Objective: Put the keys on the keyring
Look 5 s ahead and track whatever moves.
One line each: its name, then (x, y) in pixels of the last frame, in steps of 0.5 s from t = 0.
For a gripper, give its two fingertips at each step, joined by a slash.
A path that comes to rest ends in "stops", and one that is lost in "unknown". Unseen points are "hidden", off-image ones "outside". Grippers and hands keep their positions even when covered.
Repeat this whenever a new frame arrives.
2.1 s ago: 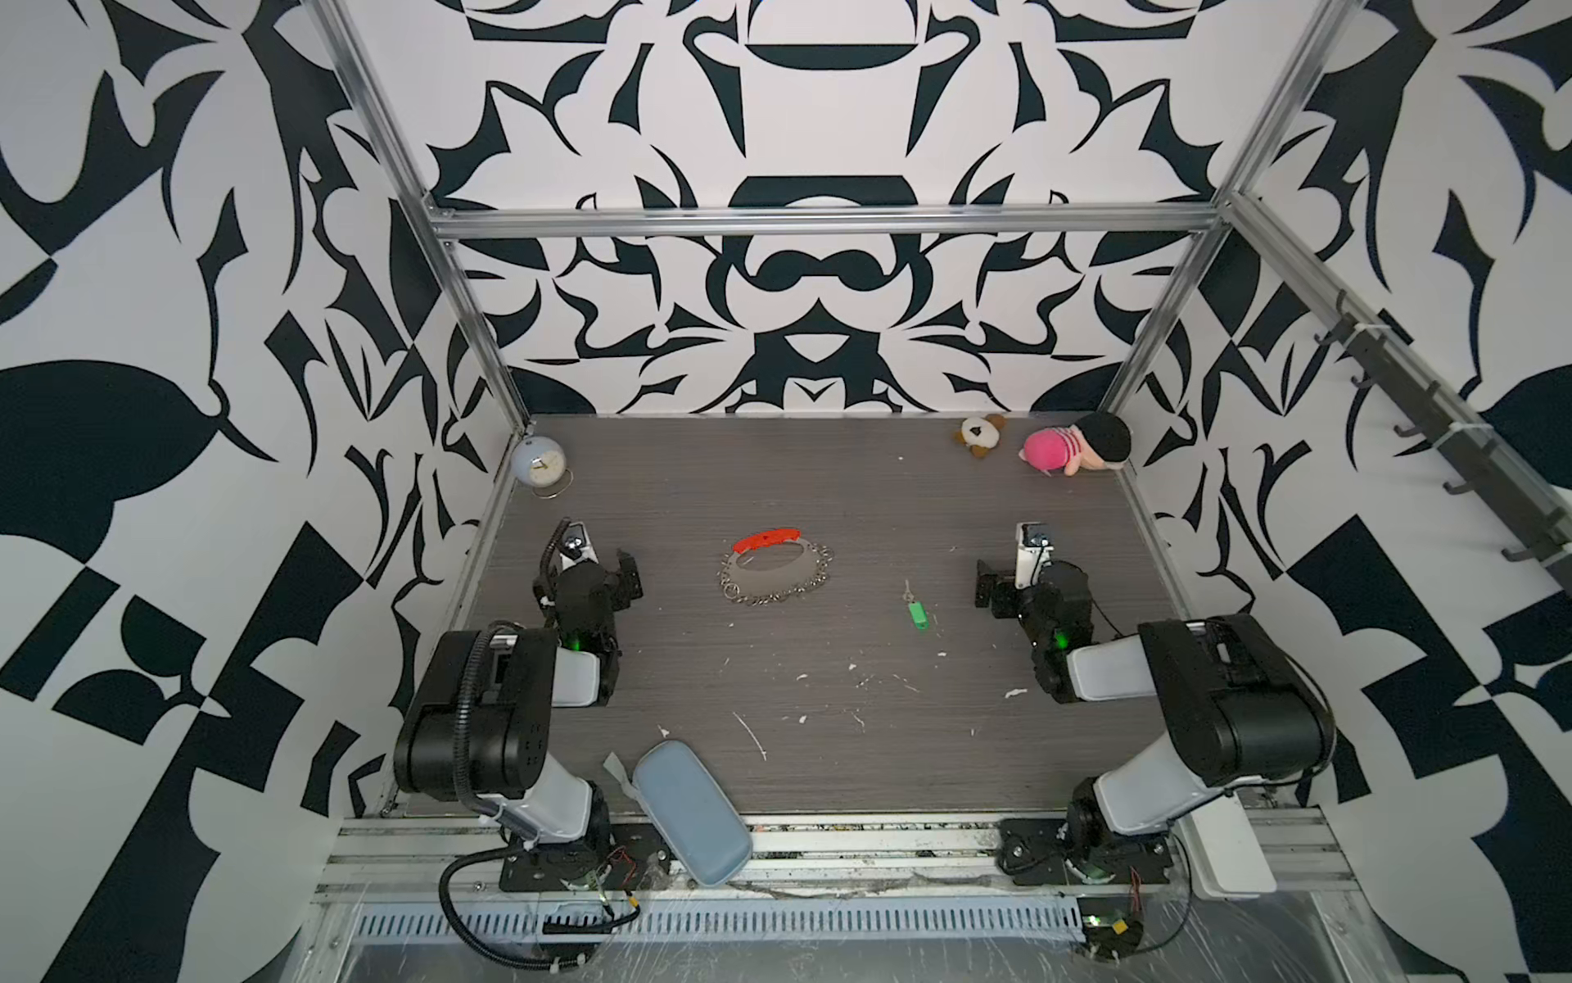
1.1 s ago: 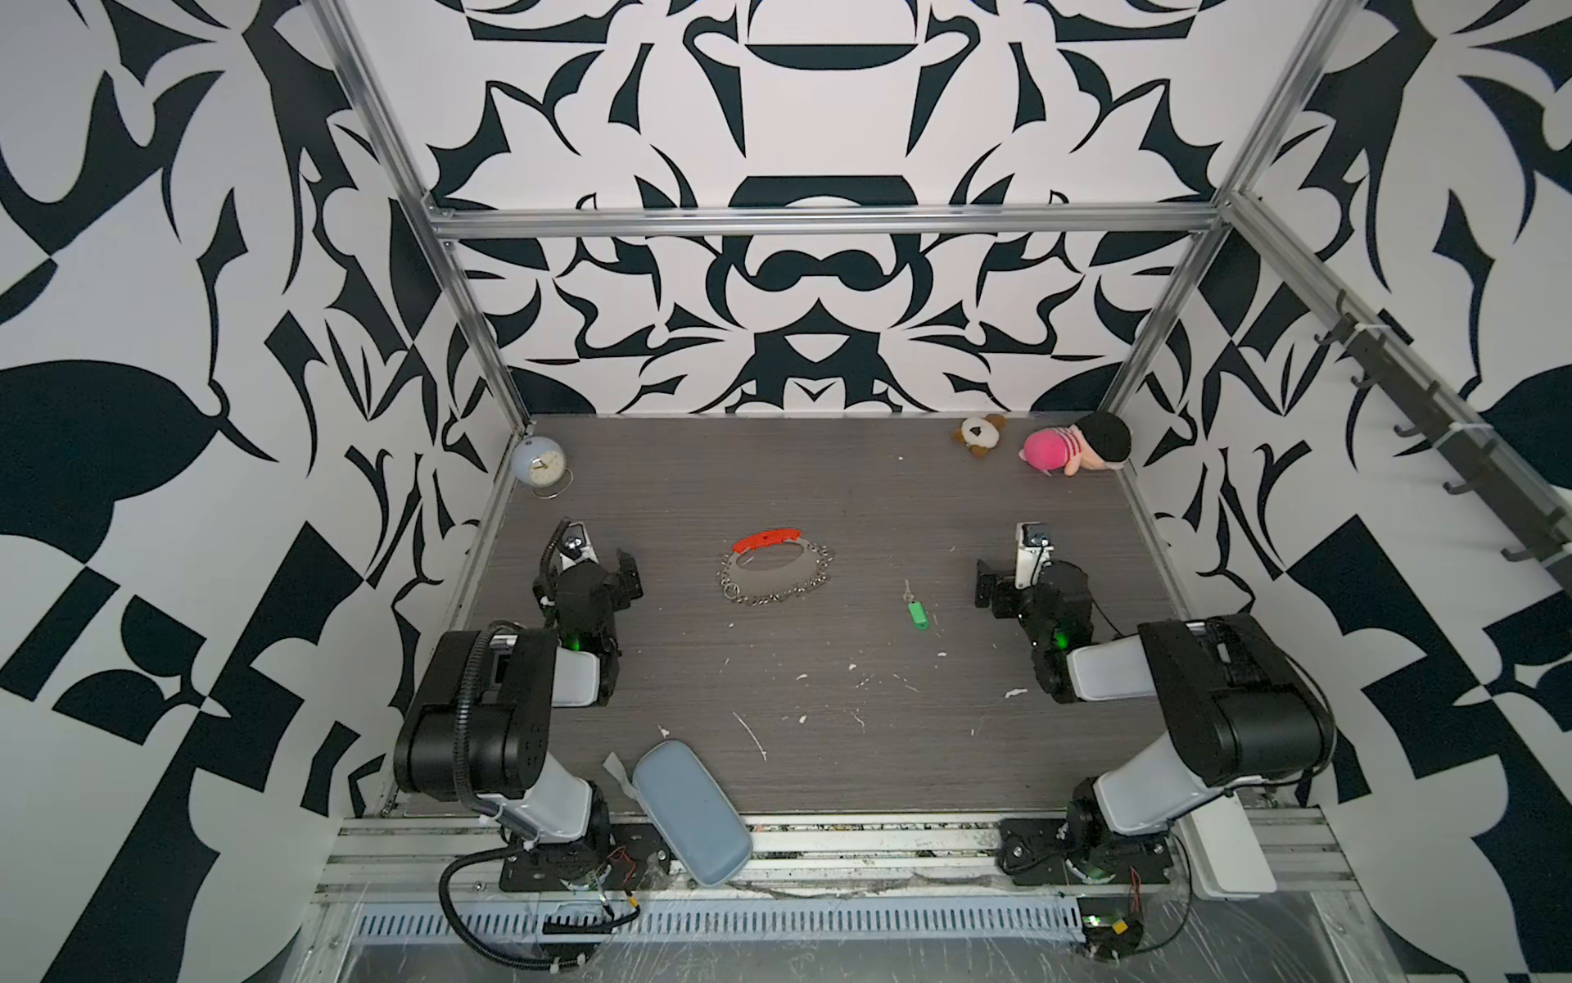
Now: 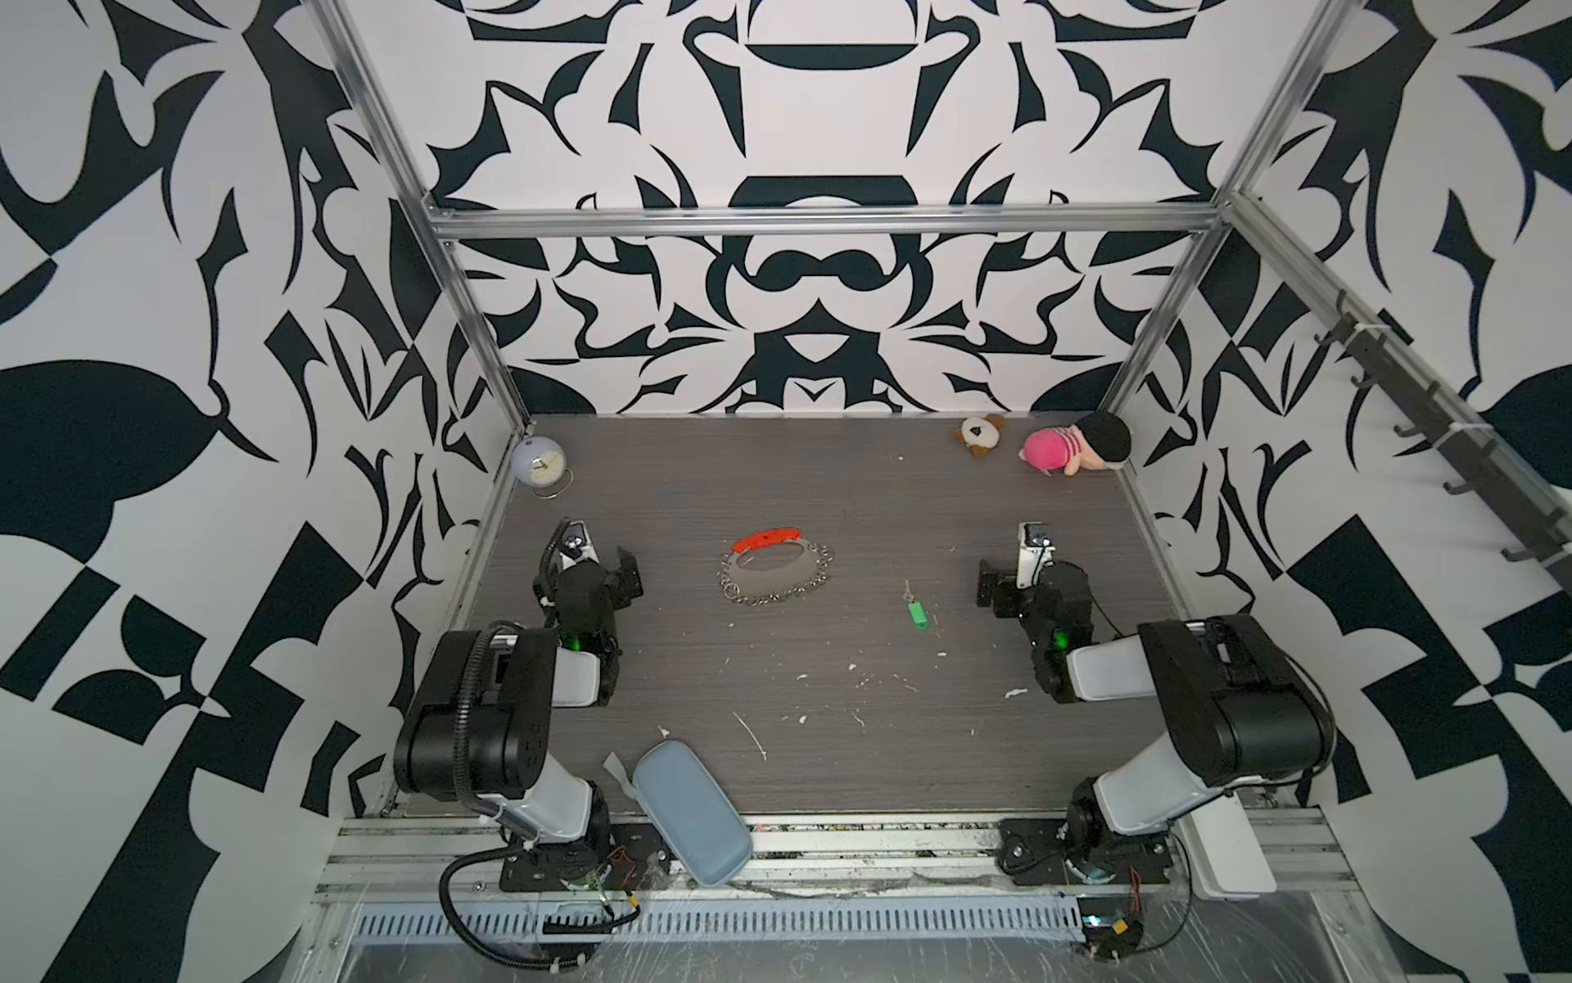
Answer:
left gripper: (604, 560)/(624, 550) (590, 498)/(619, 486) (625, 494)/(651, 488) (695, 501)/(717, 509) (776, 558)/(798, 560) (789, 558)/(810, 562) (800, 558)/(820, 563) stops
right gripper: (982, 563)/(1002, 573) (1005, 528)/(1025, 540) (996, 521)/(1014, 524) (973, 575)/(990, 568) (953, 578)/(968, 570) stops

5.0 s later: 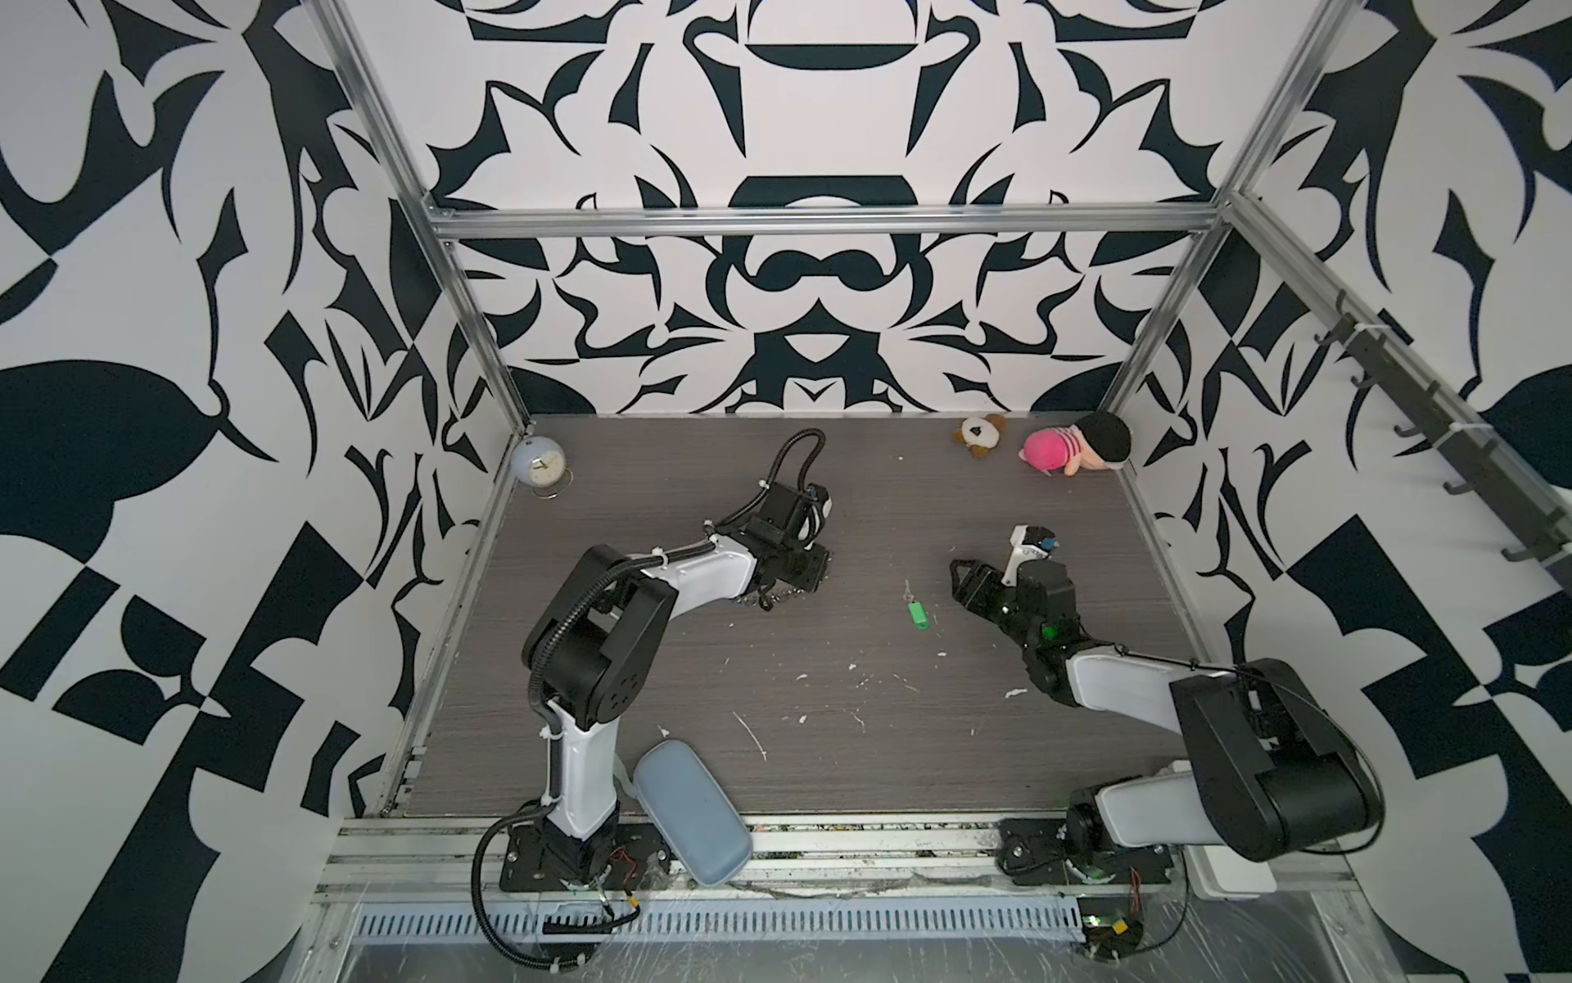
large metal keyring with red handle: (774, 565) (774, 565) (774, 565) (776, 565) (787, 555) (798, 525) (809, 496) (815, 462) (803, 415) (805, 423) (809, 445)
left gripper: (806, 558)/(823, 563) (812, 558)/(827, 563) (817, 561)/(828, 565) (820, 556)/(827, 559) (818, 527)/(825, 532) (819, 494)/(824, 500) (820, 461)/(823, 468) (816, 426)/(818, 434) (799, 384)/(802, 392) (799, 385)/(802, 393) (800, 403)/(804, 411)
right gripper: (953, 570)/(965, 563) (953, 570)/(965, 563) (953, 570)/(965, 563) (952, 569)/(964, 561) (940, 555)/(951, 545) (908, 514)/(916, 507) (876, 474)/(881, 468) (847, 435)/(849, 430) (825, 400)/(827, 391) stops

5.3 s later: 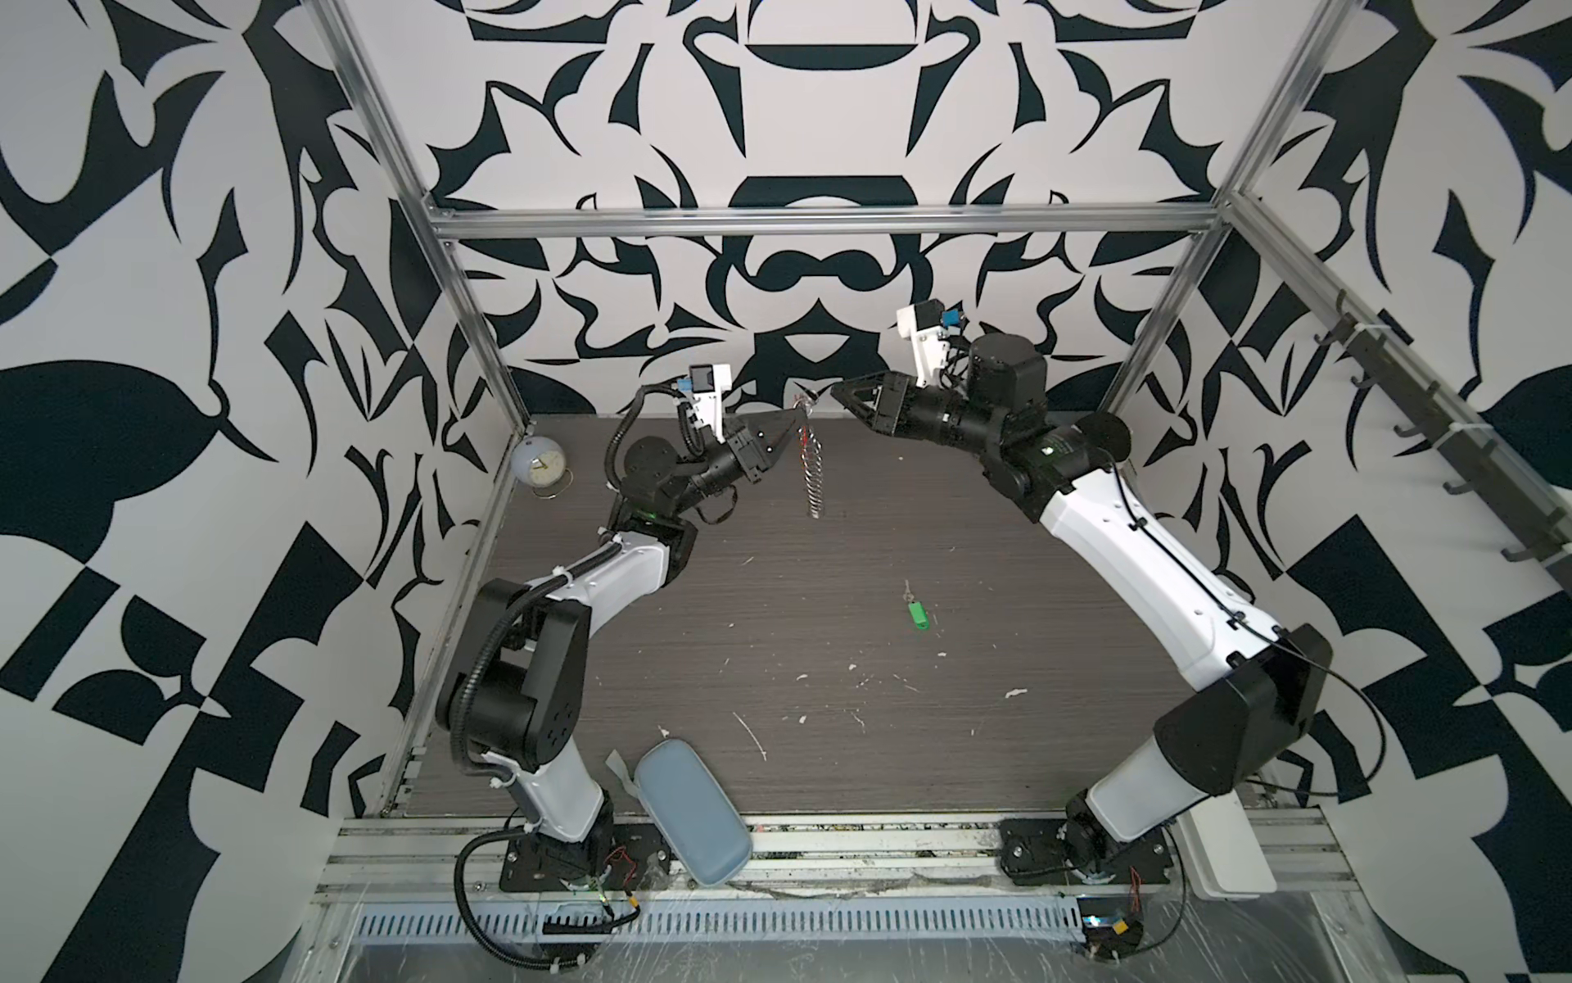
right gripper: (830, 396)/(833, 386) (811, 403)/(816, 393) (806, 401)/(813, 388) (802, 396)/(808, 385) (799, 393)/(804, 383) (797, 393)/(802, 383) (796, 393)/(801, 385) (812, 406)/(816, 401) stops

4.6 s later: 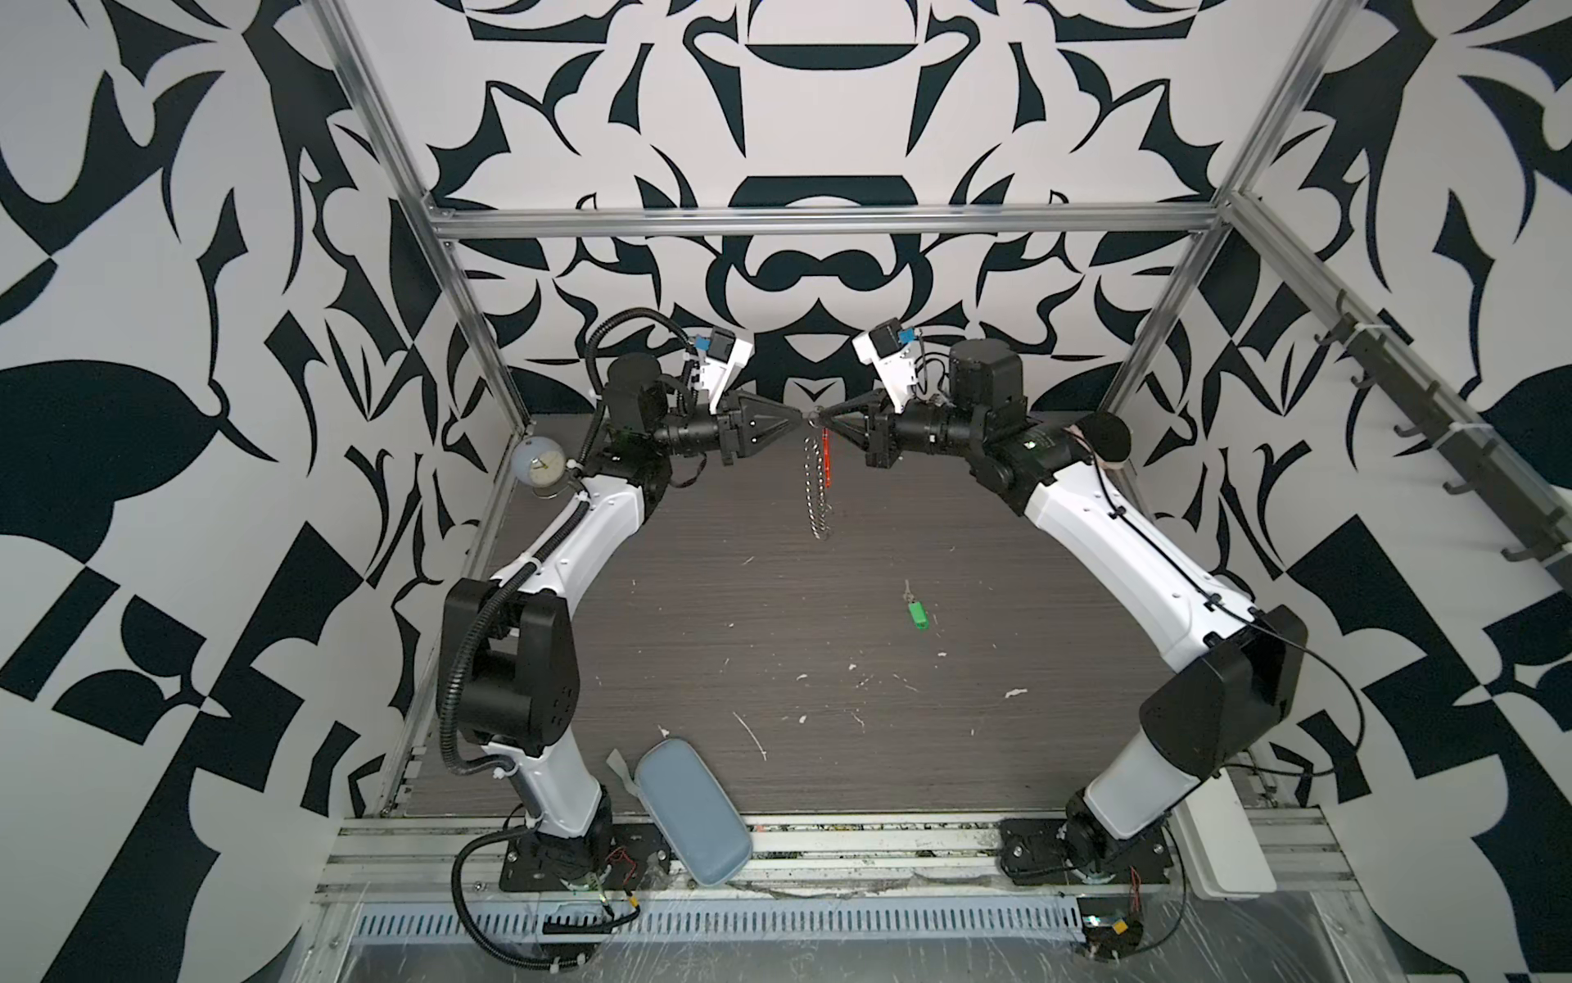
large metal keyring with red handle: (820, 474) (811, 460) (809, 464) (810, 465) (813, 462) (817, 458) (806, 468) (791, 483) (781, 500) (798, 492) (798, 497)
left gripper: (803, 413)/(803, 420) (803, 410)/(803, 420) (802, 412)/(802, 420) (800, 411)/(800, 419) (797, 408)/(799, 415) (794, 404)/(798, 411) (792, 415)/(797, 423) (790, 431)/(795, 439) (787, 451)/(790, 458) stops
right gripper: (818, 418)/(820, 413) (813, 413)/(816, 408) (805, 416)/(808, 408) (802, 417)/(804, 407) (803, 415)/(807, 404) (805, 413)/(810, 401) (865, 450)/(872, 439) (922, 503)/(932, 494) (913, 588)/(923, 580) (901, 607)/(911, 599) (900, 602)/(909, 596)

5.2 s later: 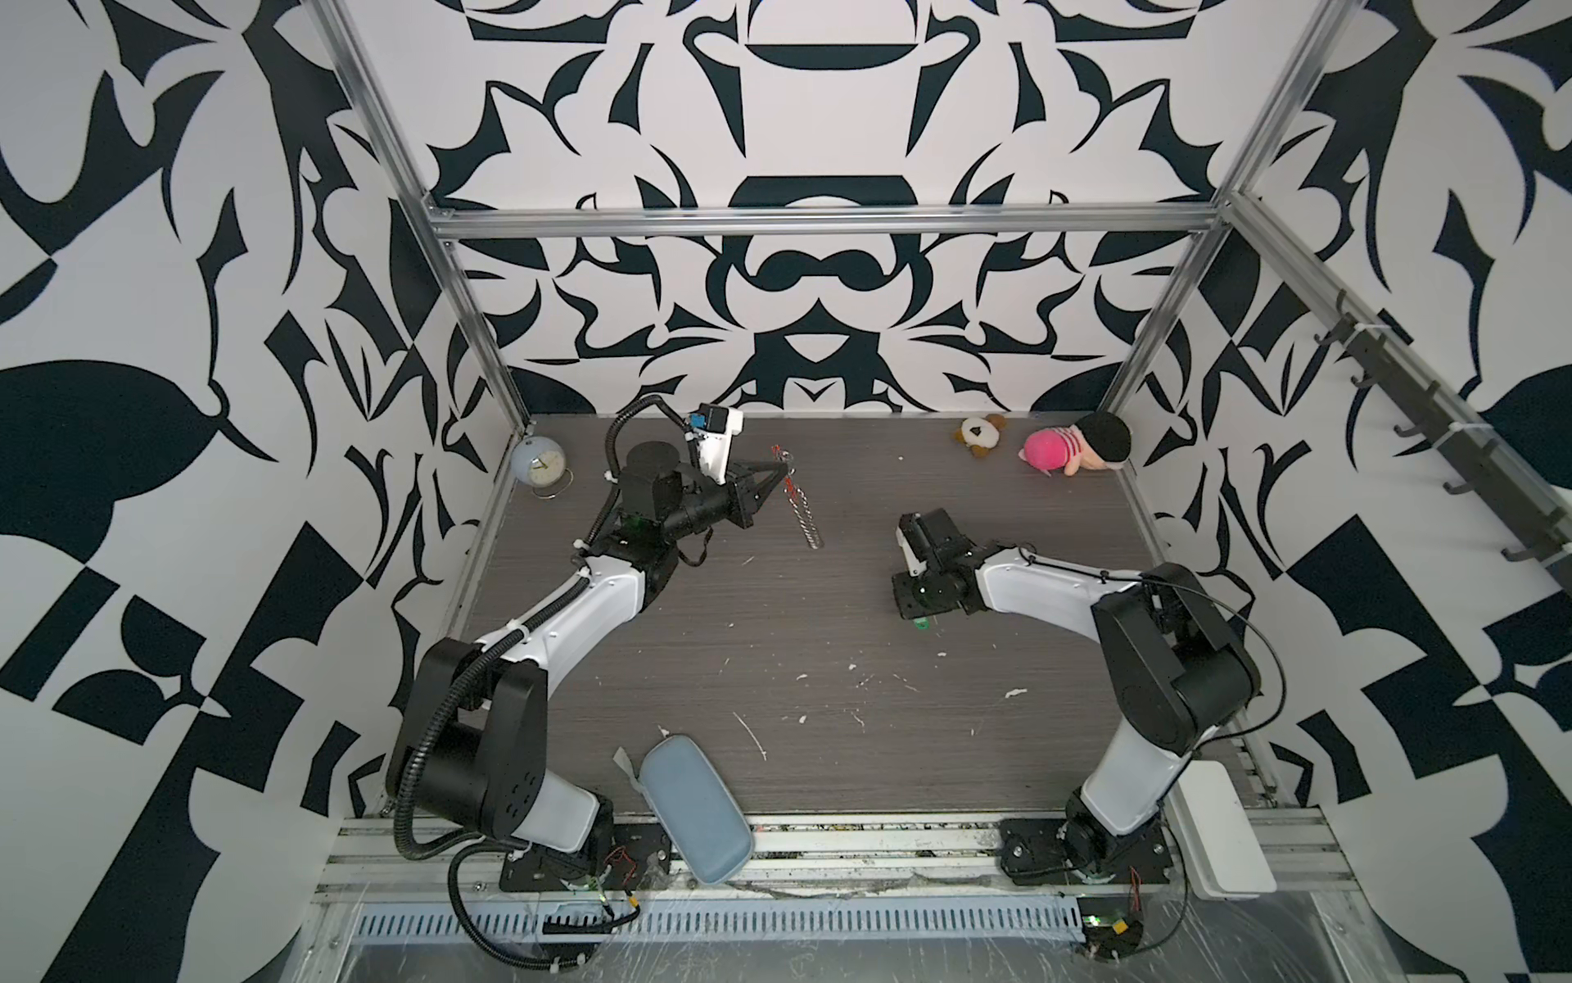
large metal keyring with red handle: (798, 499) (783, 507) (793, 502) (798, 506) (794, 508) (796, 506) (778, 496) (776, 489) (765, 512) stops
key with green tag: (916, 607) (911, 612) (911, 612) (911, 612) (911, 612) (909, 612) (897, 569) (879, 540) (886, 585) stops
right gripper: (899, 600)/(909, 595) (899, 600)/(909, 595) (900, 600)/(909, 595) (901, 601)/(909, 596) (901, 601)/(907, 597) (899, 600)/(904, 597) (890, 551)/(894, 548) (874, 521)/(877, 517) (881, 569)/(887, 566) stops

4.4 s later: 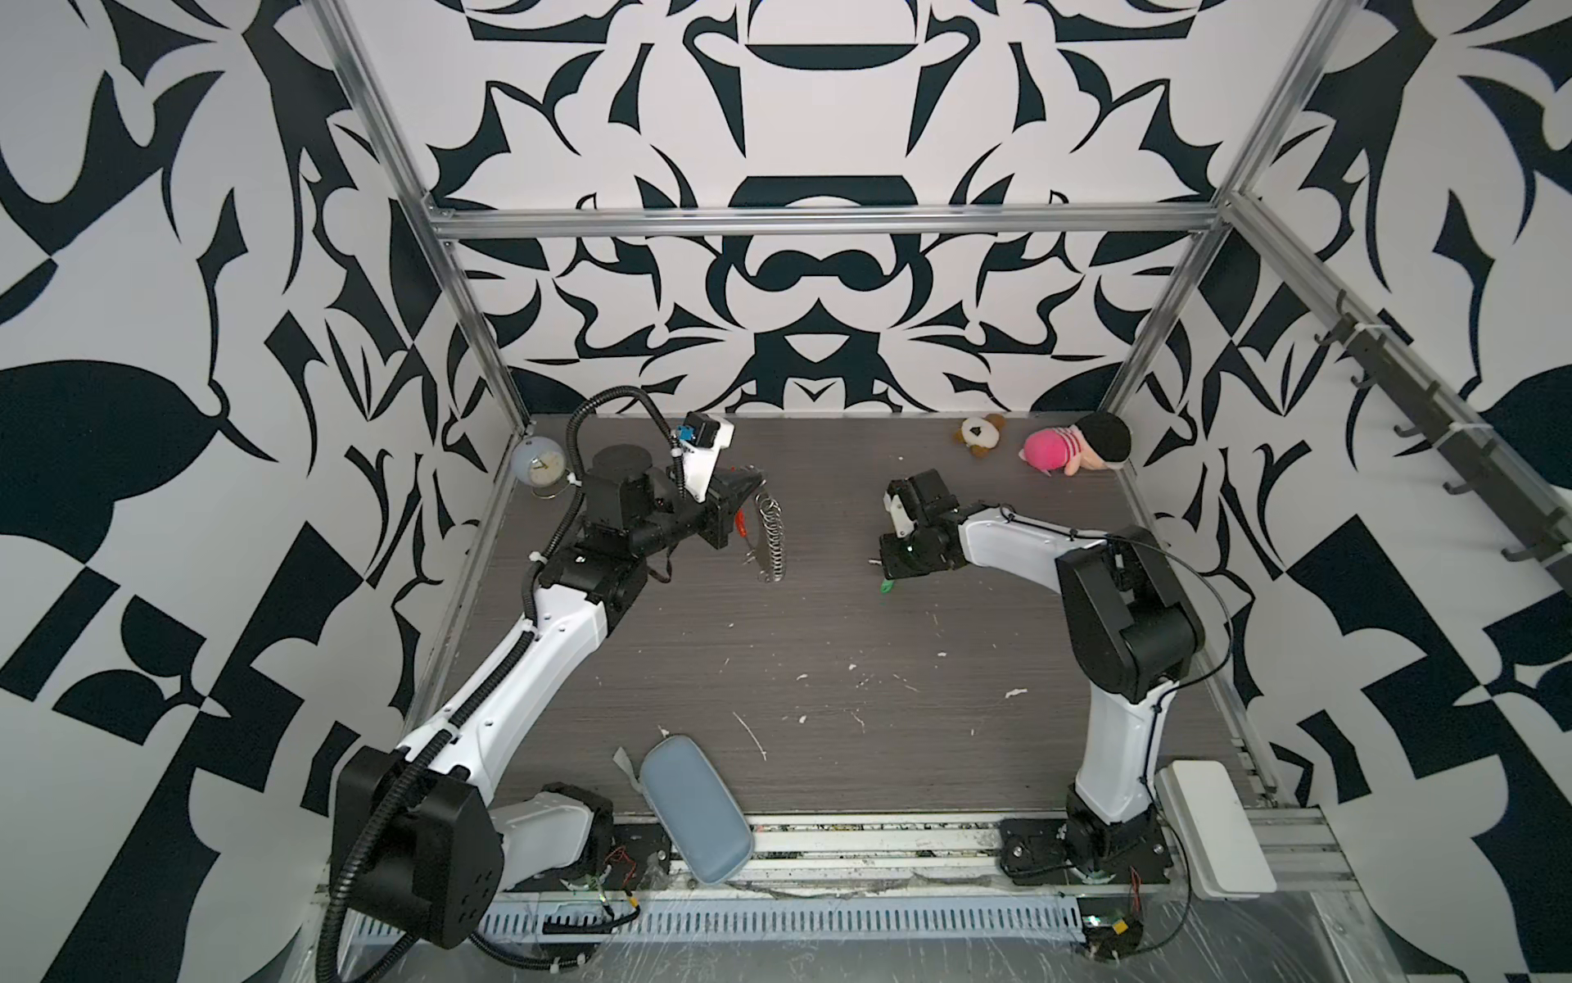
key with green tag: (884, 578) (884, 578) (884, 578) (884, 578) (884, 578) (884, 578) (878, 569) (849, 531) (826, 521) (815, 509) (801, 494)
right gripper: (879, 563)/(887, 560) (881, 564)/(889, 560) (882, 566)/(891, 561) (880, 569)/(890, 564) (879, 573)/(889, 568) (879, 577)/(887, 572) (874, 566)/(878, 561) (848, 520)/(850, 515) (828, 511)/(830, 506) (815, 497)/(818, 492) (801, 480)/(804, 475)

